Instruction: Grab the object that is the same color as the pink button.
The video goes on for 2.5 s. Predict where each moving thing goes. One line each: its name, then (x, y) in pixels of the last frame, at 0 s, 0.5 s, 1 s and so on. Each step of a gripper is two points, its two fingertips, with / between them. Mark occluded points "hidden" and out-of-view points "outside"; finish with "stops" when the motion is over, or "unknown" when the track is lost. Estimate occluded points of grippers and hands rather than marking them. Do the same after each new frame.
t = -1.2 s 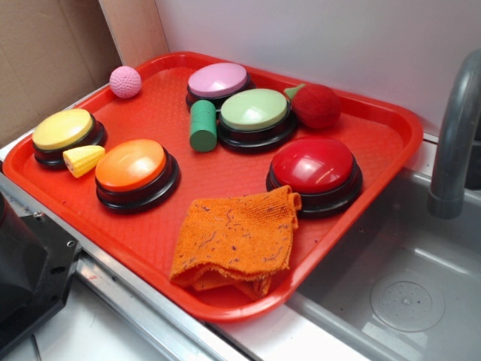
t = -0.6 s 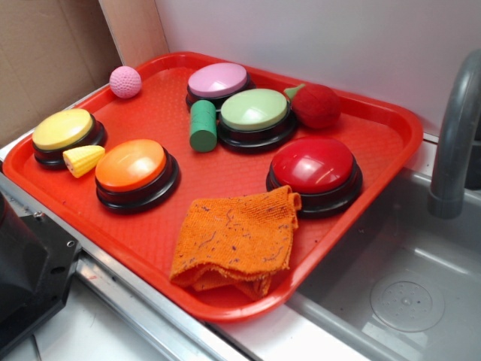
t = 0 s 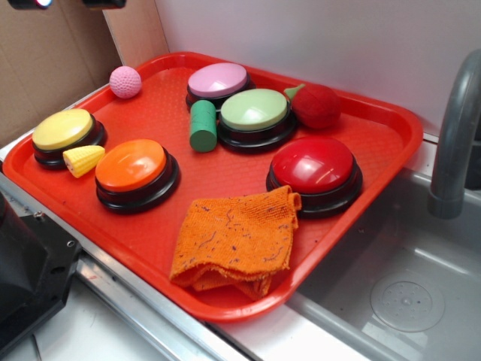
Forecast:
pink dimpled ball: (125, 82) (125, 82) (125, 82) (121, 72) (113, 54) (105, 37)
robot's right gripper: (49, 15)/(109, 13) (74, 38)/(130, 28) (96, 77)/(142, 63) (101, 94)/(144, 83) (110, 95)/(143, 86) (99, 52)/(130, 46)

